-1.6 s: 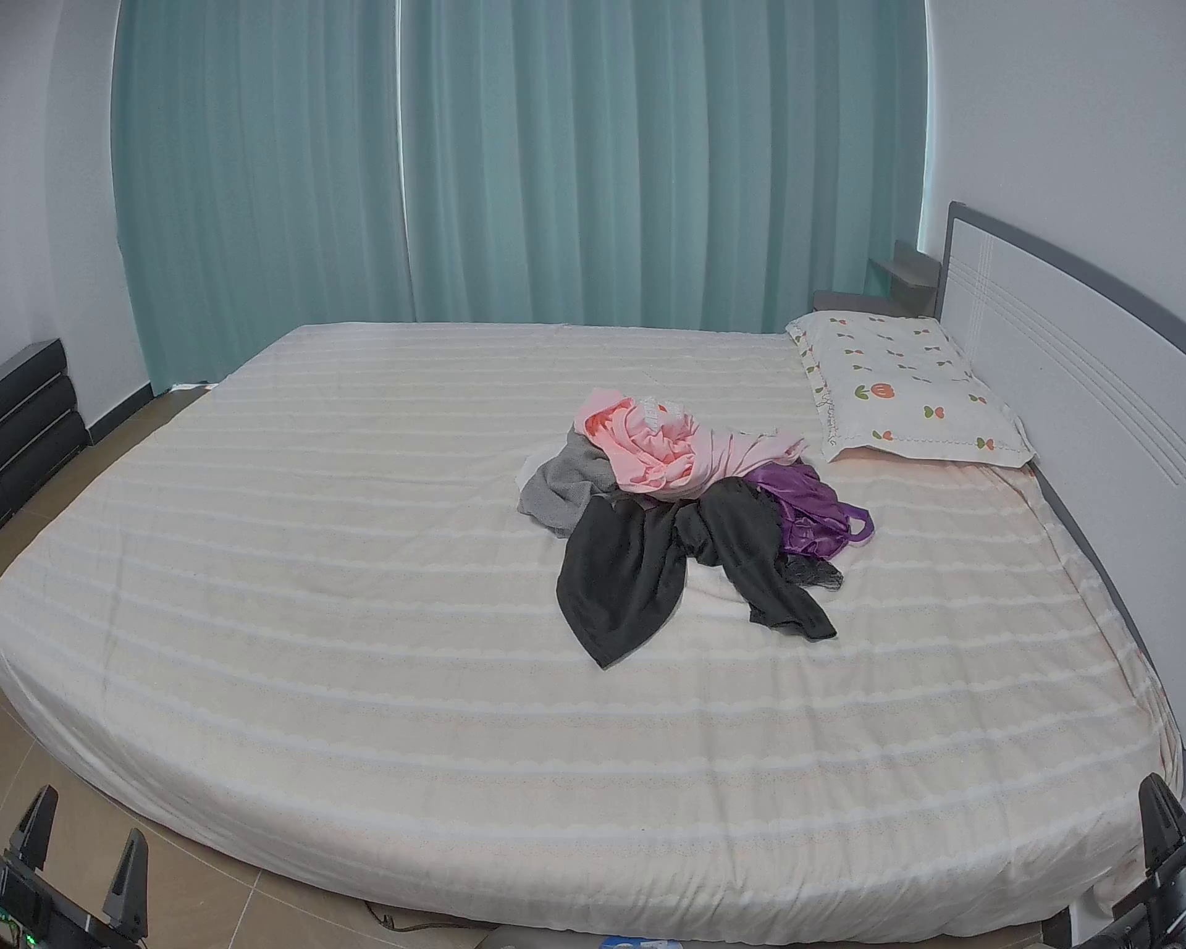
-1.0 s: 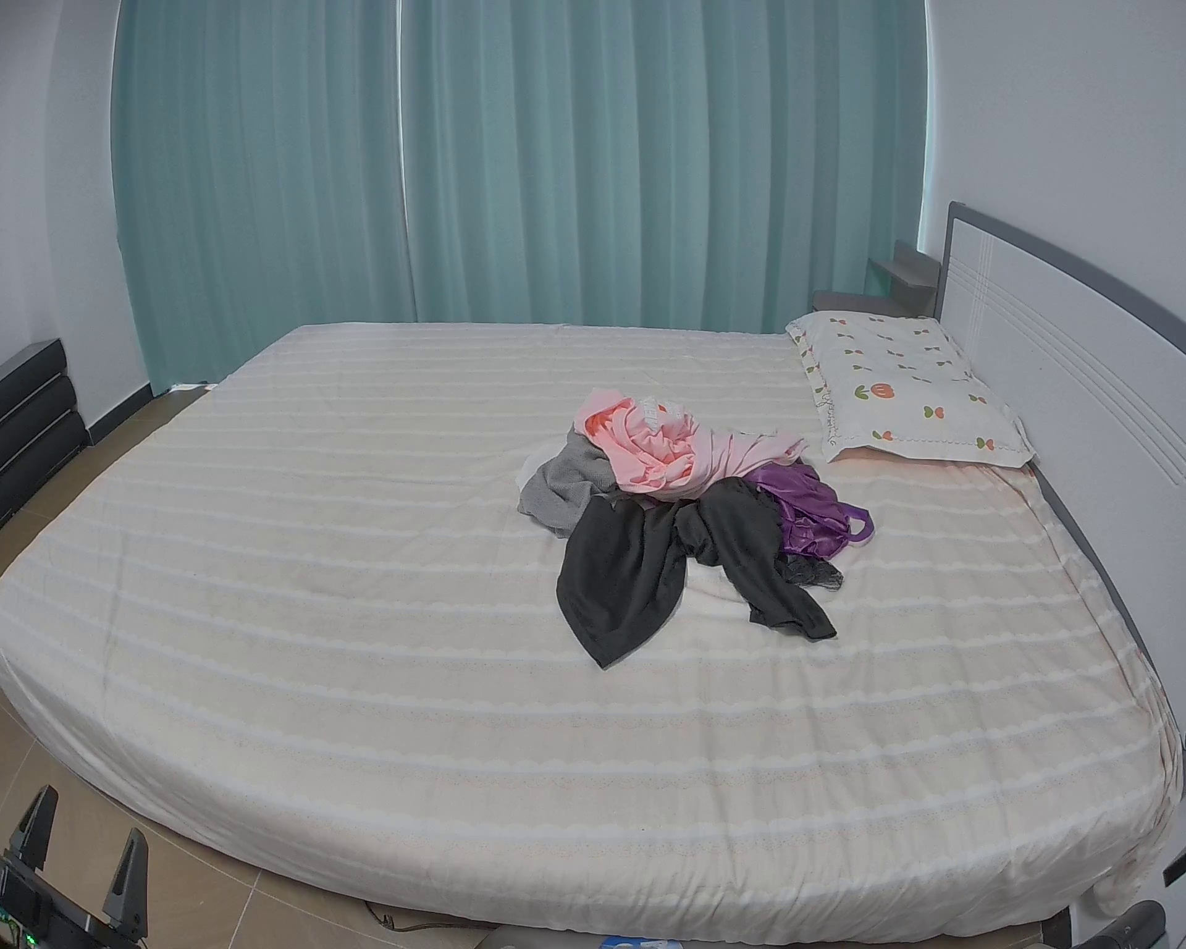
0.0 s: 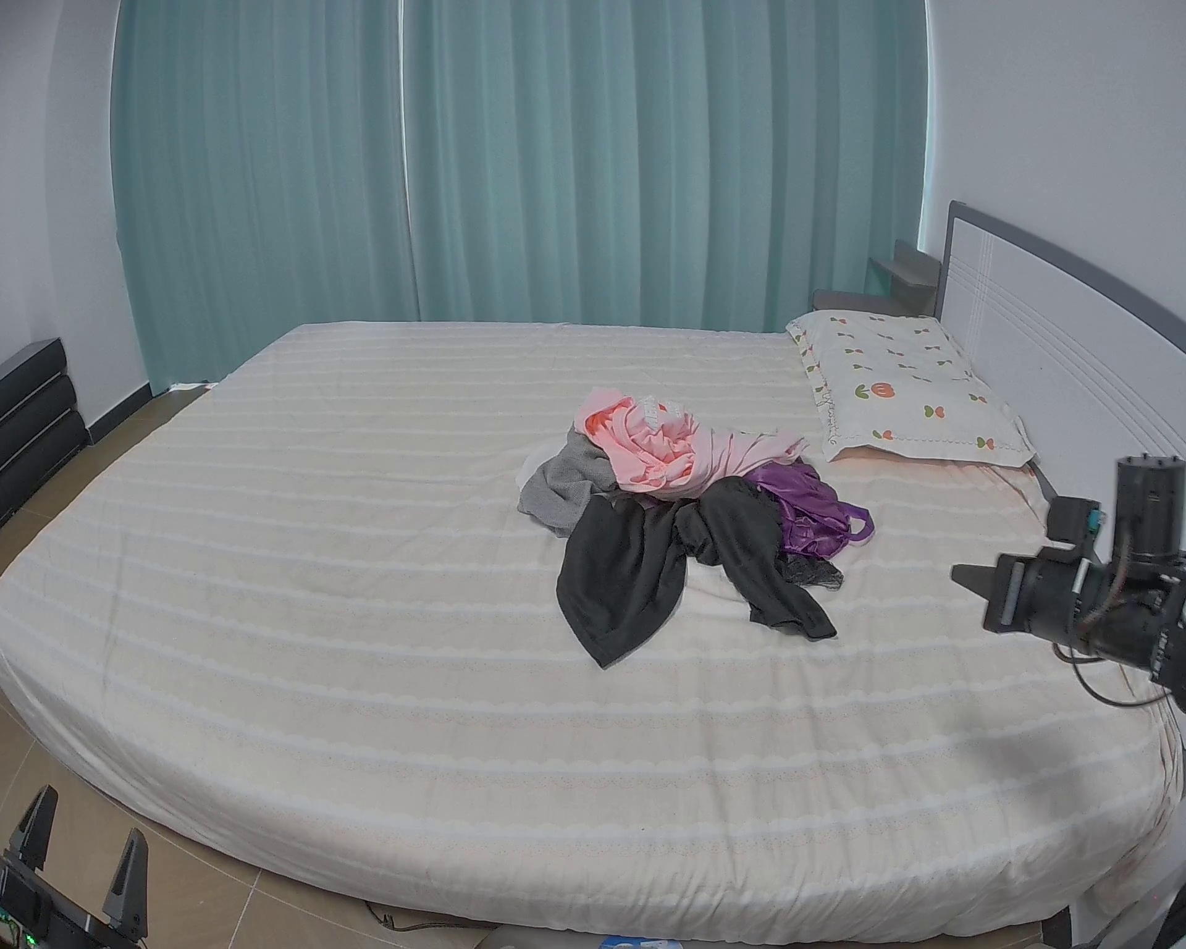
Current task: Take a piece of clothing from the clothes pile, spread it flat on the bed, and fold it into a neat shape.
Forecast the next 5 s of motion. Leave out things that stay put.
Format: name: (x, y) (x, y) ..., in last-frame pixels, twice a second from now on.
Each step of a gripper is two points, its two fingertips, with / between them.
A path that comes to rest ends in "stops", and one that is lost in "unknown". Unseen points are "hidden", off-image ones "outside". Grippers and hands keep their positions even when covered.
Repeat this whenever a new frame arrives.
black shirt: (682, 562) (682, 562) (682, 562) (682, 562) (682, 562) (680, 563) (679, 565) (705, 561) (726, 557) (731, 555) (736, 552)
robot's left gripper: (53, 788)/(136, 831) (53, 788)/(136, 831) (53, 788)/(136, 831) (53, 788)/(136, 831) (53, 788)/(136, 831) (53, 788)/(136, 831) (53, 789)/(136, 831) (57, 789)/(141, 836) (26, 758)/(105, 810) (82, 725)/(164, 787) (214, 701)/(302, 754)
robot's right gripper: (956, 573)/(959, 573) (812, 563)/(816, 565) (772, 571)/(831, 602) (778, 593)/(837, 623) (771, 599)/(826, 627) (795, 604)/(798, 605) (811, 559)/(814, 562) (846, 473)/(849, 476) (874, 434)/(876, 438) (885, 427)/(887, 432) (879, 421)/(882, 426)

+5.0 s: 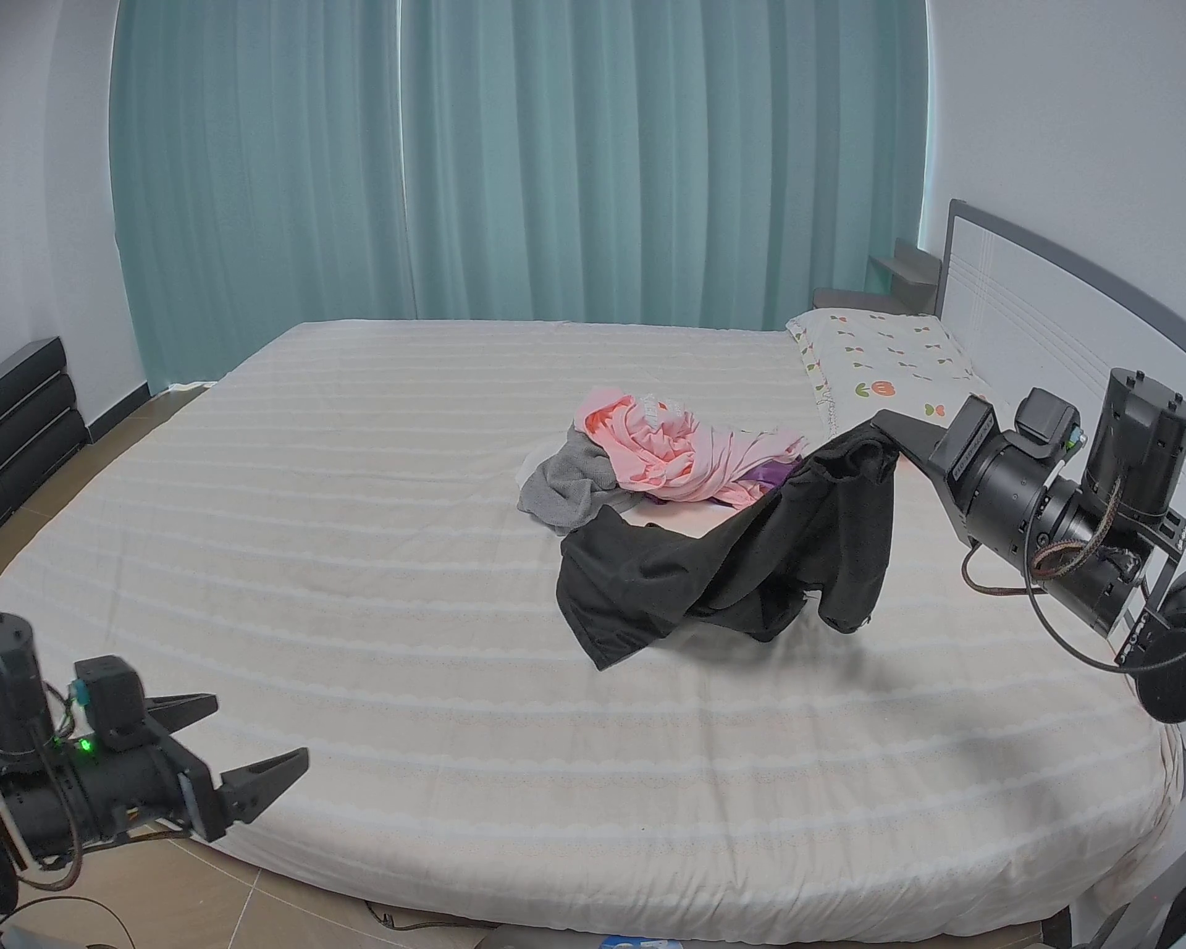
black shirt: (736, 552) (736, 555) (737, 557) (739, 563) (741, 567) (742, 564) (743, 567) (719, 574) (636, 536) (637, 579) (641, 611)
robot's left gripper: (214, 701)/(302, 754) (405, 697)/(503, 728) (537, 686)/(634, 700) (569, 665)/(660, 672) (581, 659)/(664, 662) (590, 660)/(671, 670) (592, 640)/(597, 641) (512, 569)/(518, 568) (399, 415)/(405, 412) (428, 554)/(434, 551) (411, 585)/(417, 582)
robot's right gripper: (879, 421)/(882, 426) (875, 408)/(878, 412) (867, 410)/(870, 414) (880, 417)/(883, 422) (873, 414)/(875, 419) (869, 398)/(871, 403) (875, 398)/(877, 403) (857, 377)/(859, 382) (880, 298)/(883, 302) (860, 414)/(863, 418) (850, 453)/(853, 457)

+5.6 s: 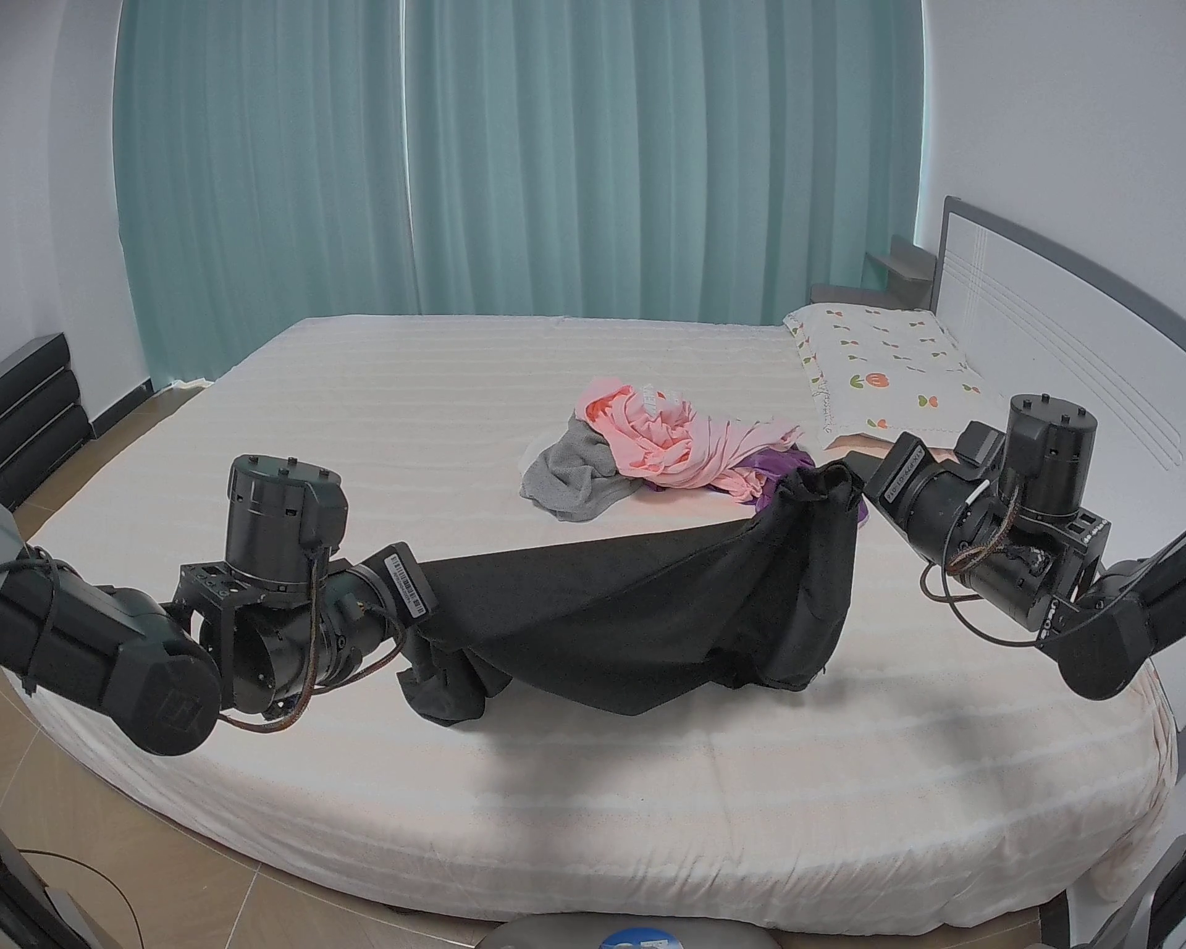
black shirt: (641, 606) (645, 603) (650, 602) (655, 601) (659, 604) (661, 607) (662, 611) (666, 614) (668, 611) (675, 587) (681, 563)
robot's left gripper: (410, 585)/(416, 582) (412, 578)/(418, 575) (411, 568)/(417, 564) (410, 555)/(416, 551) (409, 552)/(414, 549) (409, 549)/(414, 546) (413, 552)/(418, 549) (412, 552)/(417, 548) (412, 559)/(417, 555) (420, 589)/(426, 586) (378, 526)/(384, 522)
robot's right gripper: (849, 463)/(852, 466) (849, 463)/(852, 466) (850, 456)/(853, 459) (854, 443)/(857, 447) (858, 440)/(861, 444) (861, 440)/(864, 443) (865, 442)/(868, 445) (864, 443)/(867, 447) (875, 452)/(878, 455) (908, 470)/(910, 474) (1004, 361)/(1006, 367)

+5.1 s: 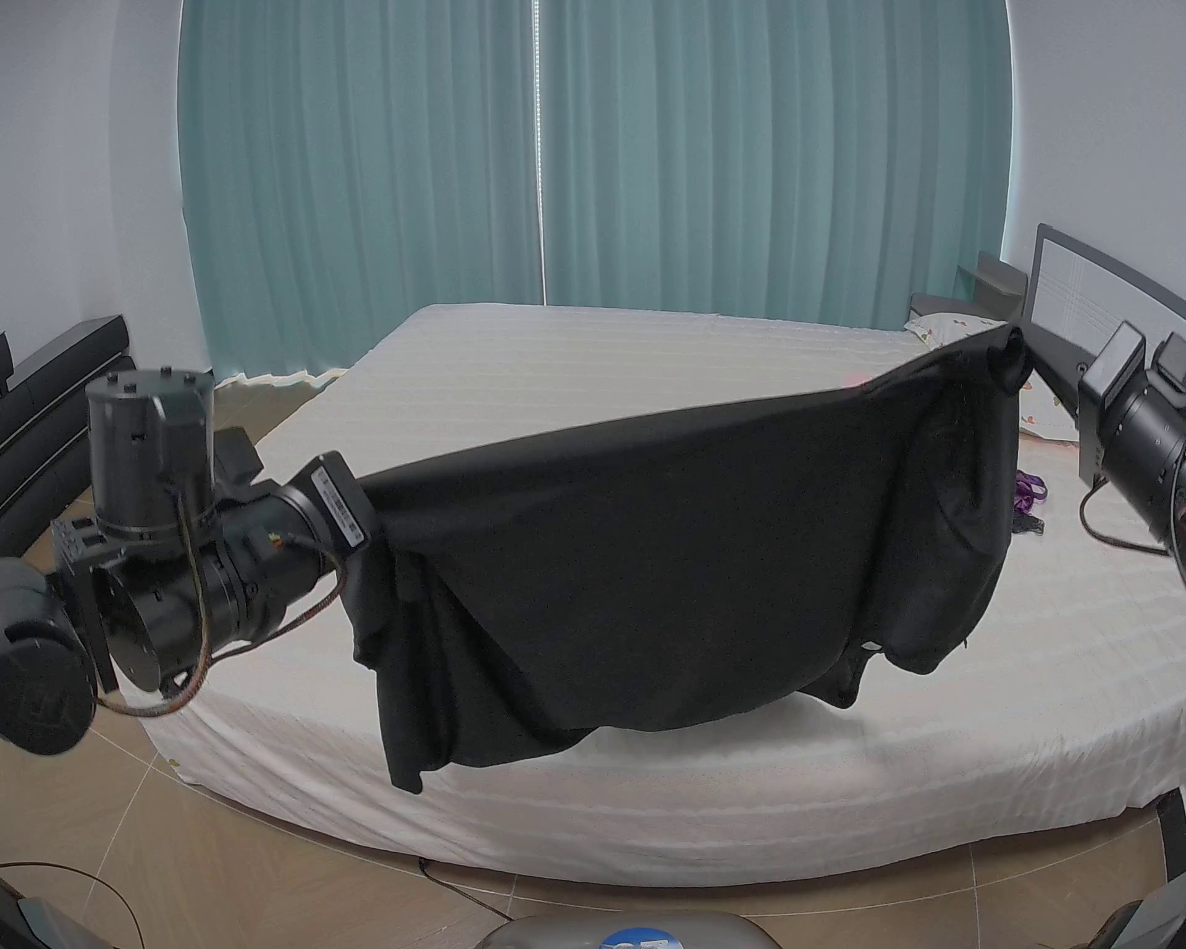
black shirt: (682, 558) (673, 575) (662, 599) (649, 639) (643, 661) (634, 688) (635, 691) (636, 693) (628, 695) (612, 698) (612, 699)
robot's left gripper: (371, 498)/(377, 493) (404, 424)/(409, 420) (443, 478)/(448, 475) (467, 517)/(472, 514) (472, 545)/(493, 528) (421, 567)/(476, 512) (425, 609)/(485, 555) (393, 659)/(459, 601) (390, 657)/(455, 587) stops
robot's right gripper: (1015, 327)/(1017, 333) (934, 252)/(937, 258) (851, 336)/(854, 340) (826, 403)/(829, 407) (799, 435)/(804, 439) (791, 447)/(839, 497) (791, 500)/(842, 549) (789, 540)/(839, 593) (790, 557)/(842, 610) (784, 558)/(837, 610) (746, 577)/(802, 625)

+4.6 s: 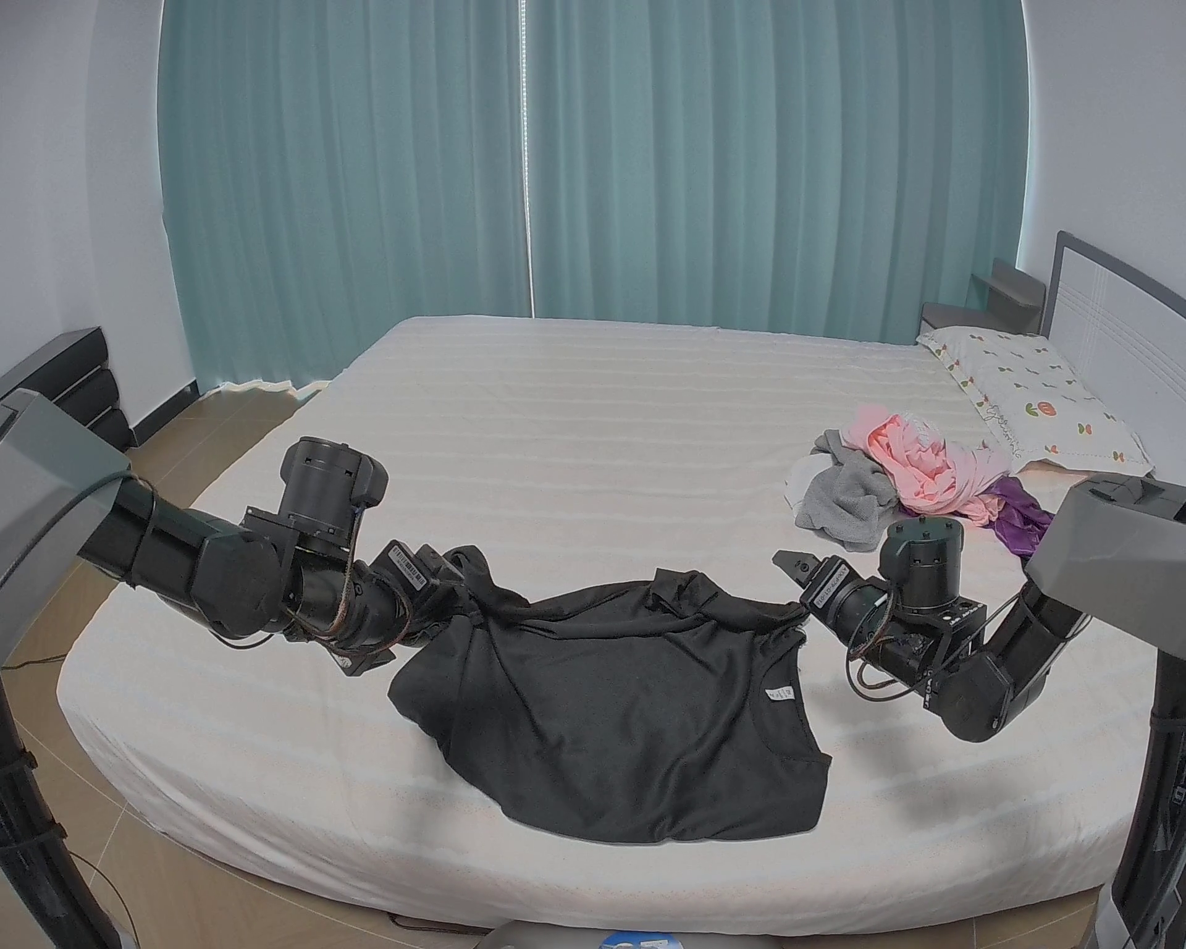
robot's left gripper: (392, 651)/(457, 579) (391, 659)/(456, 588) (383, 659)/(446, 589) (384, 656)/(446, 587) (372, 654)/(431, 585) (371, 658)/(430, 589) (373, 661)/(432, 593) (374, 662)/(433, 594) (372, 663)/(431, 596) (369, 666)/(427, 598) (364, 654)/(422, 589)
robot's right gripper: (781, 560)/(834, 611) (733, 580)/(791, 628) (692, 597)/(753, 641) (676, 581)/(735, 623) (785, 465)/(830, 515) (722, 549)/(776, 595) (672, 595)/(732, 637) (667, 602)/(728, 643) (680, 557)/(739, 597) (760, 500)/(809, 544) (744, 558)/(799, 594)

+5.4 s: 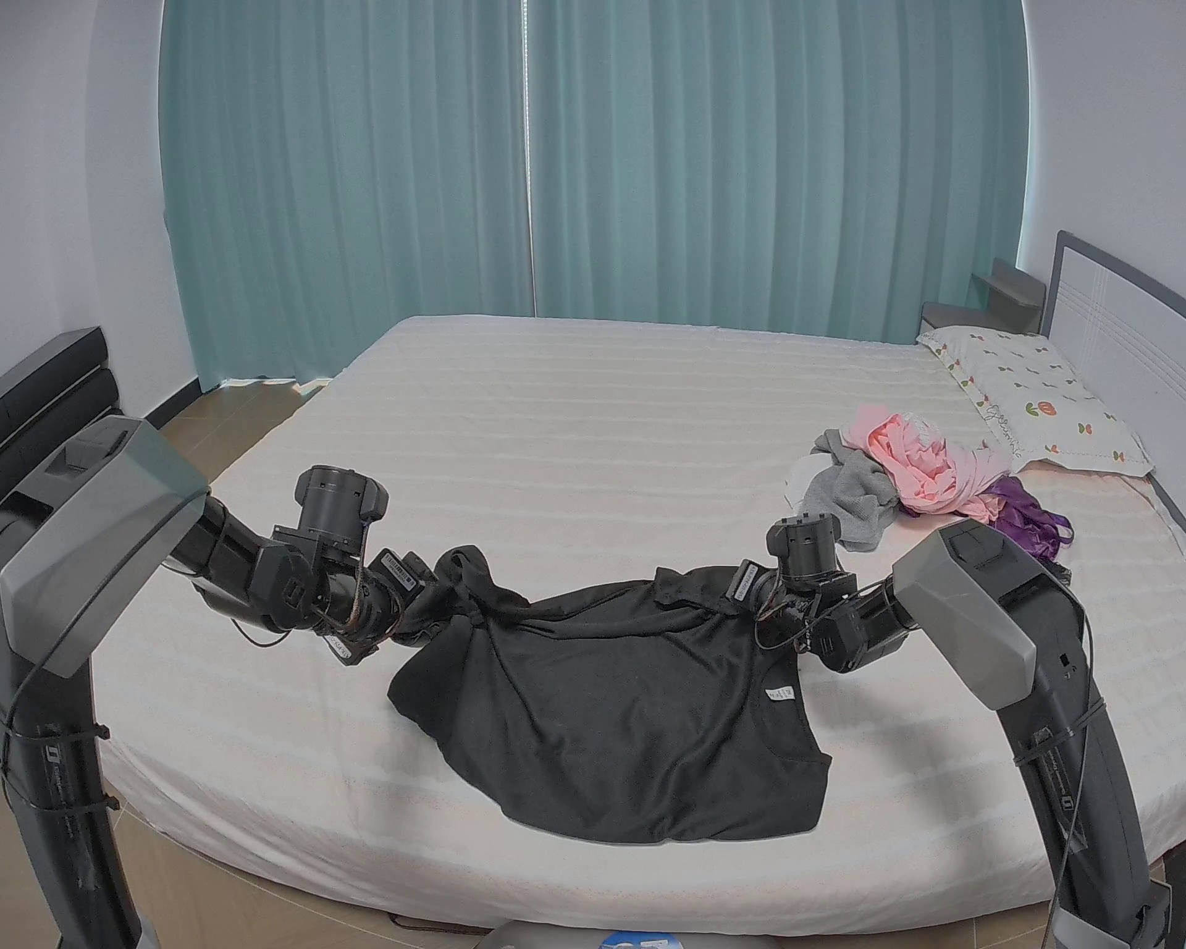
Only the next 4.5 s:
black shirt: (613, 697) (617, 690) (621, 685) (620, 688) (609, 682) (600, 679) stops
robot's left gripper: (376, 643)/(432, 580) (387, 633)/(440, 573) (382, 644)/(438, 593) (400, 624)/(422, 605) (361, 541)/(364, 538) (341, 498)/(344, 494) (322, 574)/(369, 521) (327, 621)/(378, 565) (333, 649)/(388, 593) (329, 669)/(385, 614)
robot's right gripper: (739, 579)/(762, 590) (763, 541)/(766, 543) (792, 517)/(796, 520) (762, 521)/(814, 563) (776, 520)/(825, 564) (779, 527)/(828, 571) (768, 579)/(822, 618) (784, 609)/(787, 611) (809, 560)/(823, 572) (785, 558)/(834, 600)

